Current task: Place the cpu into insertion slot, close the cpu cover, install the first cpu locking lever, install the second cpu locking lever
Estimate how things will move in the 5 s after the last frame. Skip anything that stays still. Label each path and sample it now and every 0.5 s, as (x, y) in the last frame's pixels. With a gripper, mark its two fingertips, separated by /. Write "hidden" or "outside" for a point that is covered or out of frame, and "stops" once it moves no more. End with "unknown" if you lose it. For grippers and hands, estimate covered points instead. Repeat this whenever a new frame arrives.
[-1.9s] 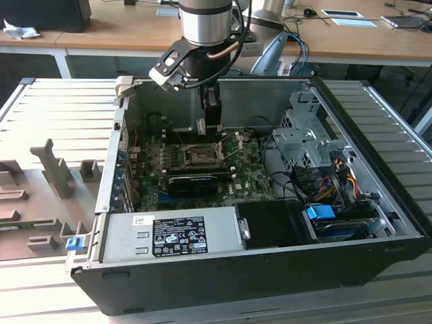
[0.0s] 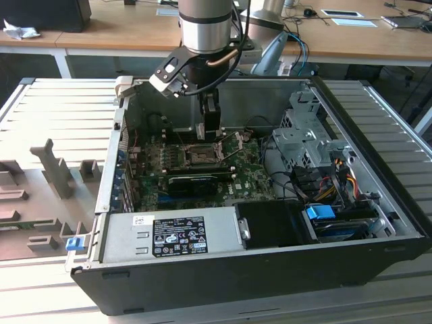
silver CPU chip: (209, 131) (208, 133) (206, 136) (205, 138) (205, 139) (205, 140) (205, 141) (205, 143) (205, 145) stops
gripper: (210, 145)/(207, 130) (210, 146)/(207, 132) (210, 149)/(206, 135) (208, 152)/(205, 137) (207, 154)/(204, 139) (207, 154)/(204, 139) (207, 155)/(204, 140) (206, 157)/(204, 142) (206, 159)/(204, 144) stops

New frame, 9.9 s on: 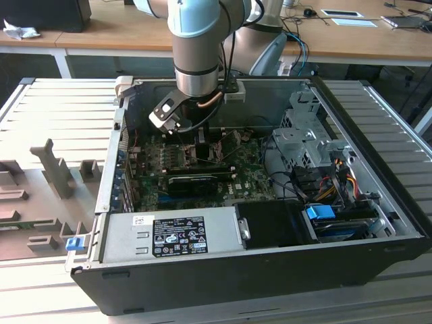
gripper: (203, 167)/(201, 151) (203, 167)/(201, 151) (203, 165)/(201, 149) (203, 161)/(202, 151) (202, 156)/(202, 156) stops

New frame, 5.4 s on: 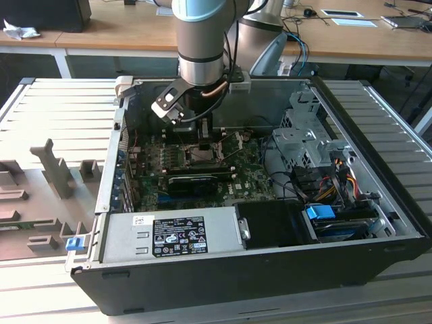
gripper: (205, 154)/(205, 153) (205, 153)/(205, 153) (205, 153)/(205, 153) (205, 153)/(205, 153) (205, 152)/(205, 152) (205, 150)/(205, 150) (205, 150)/(205, 149) (206, 147)/(206, 147) (206, 145)/(206, 145) stops

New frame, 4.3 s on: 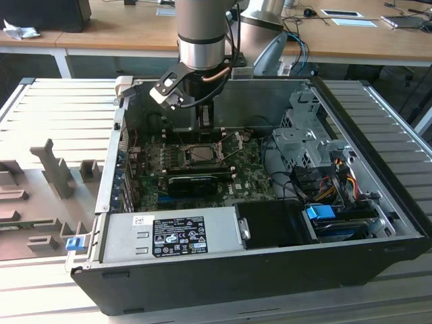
gripper: (206, 144)/(206, 144) (206, 144)/(206, 143) (206, 143)/(206, 143) (208, 143)/(207, 143) (210, 142)/(210, 142) (211, 141)/(211, 141) (214, 141)/(214, 140) (217, 140)/(217, 140) (220, 140)/(220, 140) (223, 140)/(222, 140) (224, 140)/(224, 140)

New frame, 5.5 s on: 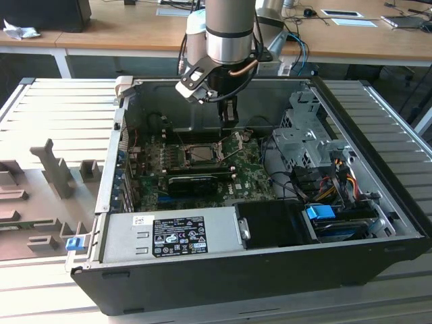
gripper: (226, 140)/(226, 140) (227, 140)/(227, 140) (229, 140)/(229, 140) (231, 140)/(231, 140) (233, 140)/(233, 139) (237, 140)/(237, 139) (244, 141)/(244, 140) (247, 141)/(247, 140) stops

